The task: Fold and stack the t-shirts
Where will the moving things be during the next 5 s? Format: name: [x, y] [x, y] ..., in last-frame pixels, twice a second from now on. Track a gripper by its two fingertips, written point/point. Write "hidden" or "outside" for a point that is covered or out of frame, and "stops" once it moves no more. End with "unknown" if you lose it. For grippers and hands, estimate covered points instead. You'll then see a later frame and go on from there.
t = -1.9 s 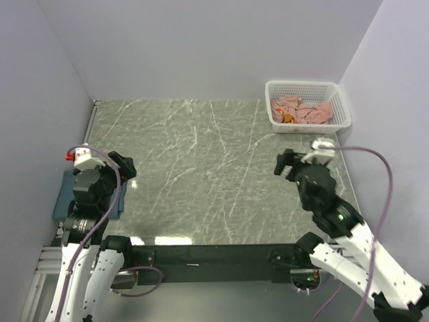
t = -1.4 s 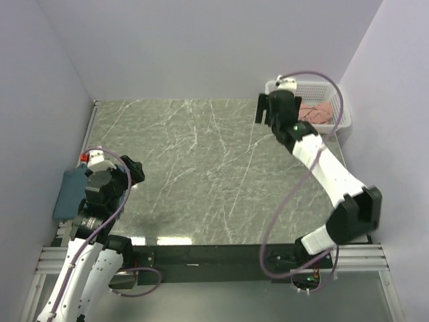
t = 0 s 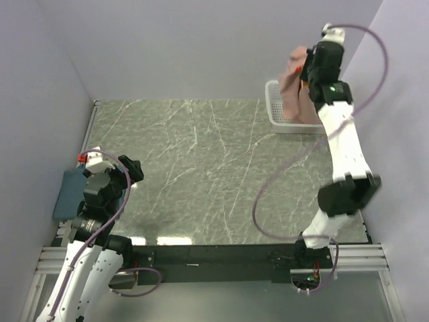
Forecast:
pink t-shirt with printed graphic: [300, 91] [228, 146] [196, 200] [196, 201] [208, 196] [236, 183] [259, 172] [259, 172] [259, 172] [240, 177] [239, 177]
robot's left gripper: [116, 169]/[138, 161] [115, 169]/[138, 161] [143, 181]/[161, 173] [161, 204]/[176, 194] [156, 199]/[165, 192] [142, 177]/[149, 172] [158, 159]/[179, 151] [156, 187]/[176, 177] [124, 173]/[144, 162] [119, 174]/[138, 162] [137, 186]/[156, 174]
robot's right gripper: [308, 68]/[308, 68] [241, 118]/[249, 115] [224, 192]/[236, 189] [229, 196]/[242, 194] [229, 197]/[239, 198] [266, 156]/[266, 156] [258, 163]/[270, 164] [233, 217]/[245, 212] [228, 215]/[232, 213] [165, 192]/[169, 189] [217, 182]/[228, 180]

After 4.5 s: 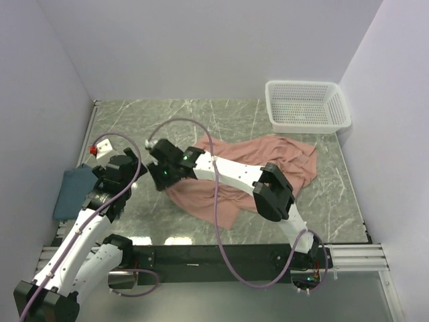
pink t-shirt with printed graphic: [239, 177] [239, 177] [239, 177] [239, 177] [237, 177] [232, 178] [224, 177] [214, 171] [211, 169] [211, 169] [211, 166]
robot's left gripper: [118, 174]/[138, 162] [140, 188]/[160, 176] [168, 210]/[181, 202] [171, 210]/[180, 205] [177, 208]/[179, 206] [158, 197]/[158, 197] [149, 192]/[149, 192] [140, 176]/[140, 176] [140, 171]/[140, 171] [140, 171]/[140, 171] [131, 167]/[131, 167]
robot's right gripper: [159, 189]/[165, 185] [224, 184]/[235, 182] [265, 193]/[277, 197] [266, 192]/[278, 196] [267, 192]/[279, 196] [270, 195]/[285, 203] [274, 199]/[277, 201] [279, 143]/[290, 149] [278, 171]/[287, 177] [272, 169]/[278, 178] [298, 157]/[298, 157]

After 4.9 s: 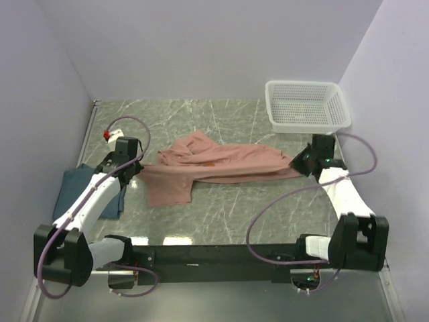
pink t-shirt with printed graphic: [211, 166] [212, 165] [212, 165] [212, 165] [212, 165] [212, 165] [212, 165] [212, 165] [212, 165] [216, 173] [216, 176]
robot's left gripper: [133, 167]/[133, 167] [129, 167]/[129, 167] [129, 167]/[129, 167] [128, 168]/[128, 168] [128, 168]/[128, 168] [128, 168]/[128, 168] [128, 168]/[128, 168] [128, 168]/[128, 168] [124, 169]/[124, 169] [124, 177]/[124, 177] [123, 176]/[123, 176]
robot's right gripper: [291, 164]/[291, 164] [293, 149]/[303, 156] [271, 174]/[277, 180] [270, 172]/[274, 175] [271, 174]/[277, 178] [269, 175]/[273, 178] [266, 177]/[270, 180] [273, 173]/[273, 173] [290, 159]/[290, 159] [284, 203]/[285, 204] [278, 205]/[283, 210]

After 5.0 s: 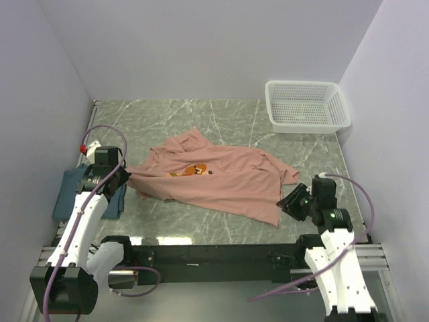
pink t-shirt with printed graphic: [216, 176] [216, 176] [211, 172] [210, 170] [210, 170] [210, 170] [210, 171] [210, 164] stops
robot's left gripper: [123, 176]/[123, 176] [124, 177]/[124, 177] [128, 177]/[128, 177] [130, 175]/[130, 175] [129, 173]/[129, 173] [129, 173]/[129, 173] [129, 173]/[129, 173] [133, 155]/[133, 155] [132, 154]/[146, 143] [140, 180]/[149, 175] [143, 185]/[152, 181]
robot's right gripper: [277, 204]/[282, 208] [274, 198]/[279, 202] [274, 168]/[279, 172] [282, 184]/[292, 192] [275, 198]/[285, 206] [275, 200]/[282, 206] [279, 199]/[279, 199] [294, 174]/[294, 174] [284, 164]/[284, 164] [281, 167]/[281, 167] [281, 168]/[281, 168]

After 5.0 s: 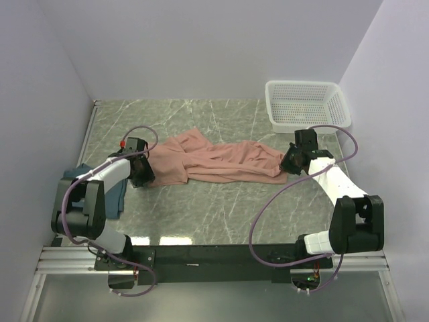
pink t-shirt with printed graphic: [209, 161] [209, 161] [207, 158] [190, 134] [181, 153] [212, 203] [215, 207] [215, 197] [214, 189] [214, 192] [214, 195]
robot's left gripper: [143, 185]/[152, 181] [150, 181]/[150, 181] [120, 130]/[120, 130] [65, 82]/[65, 82] outside [82, 94]/[82, 94] [144, 133]/[144, 133] [146, 116]/[146, 116] [146, 118]/[146, 118] [141, 126]/[141, 126] [141, 149]/[141, 149]
robot's right gripper: [281, 168]/[281, 168] [281, 169]/[281, 169] [287, 155]/[287, 155] [308, 108]/[308, 108] [377, 128]/[377, 128] [331, 125]/[331, 125] [292, 153]/[292, 153] [289, 133]/[289, 133] [287, 133]/[287, 133] [289, 140]/[289, 140] [292, 145]/[292, 145]

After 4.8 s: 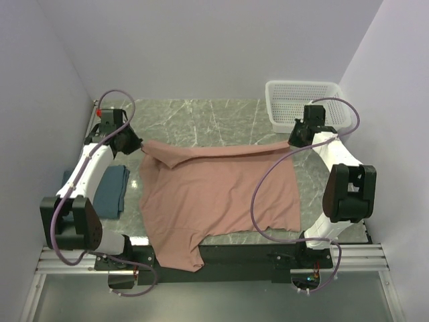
robot's left gripper: [142, 145]/[142, 145] [143, 159]/[143, 159] [147, 183]/[147, 183] [139, 194]/[151, 179] [132, 173]/[146, 160] [139, 160]/[151, 152] [142, 160]/[151, 155] [144, 157]/[146, 156] [142, 151]/[142, 151] [126, 148]/[143, 140] [149, 148]/[165, 145]
robot's right gripper: [291, 143]/[291, 143] [292, 150]/[292, 150] [292, 167]/[292, 167] [288, 162]/[296, 166] [281, 154]/[289, 159] [291, 150]/[300, 156] [286, 152]/[293, 157] [289, 153]/[289, 153] [293, 151]/[293, 151] [291, 144]/[297, 149] [270, 149]/[279, 152]

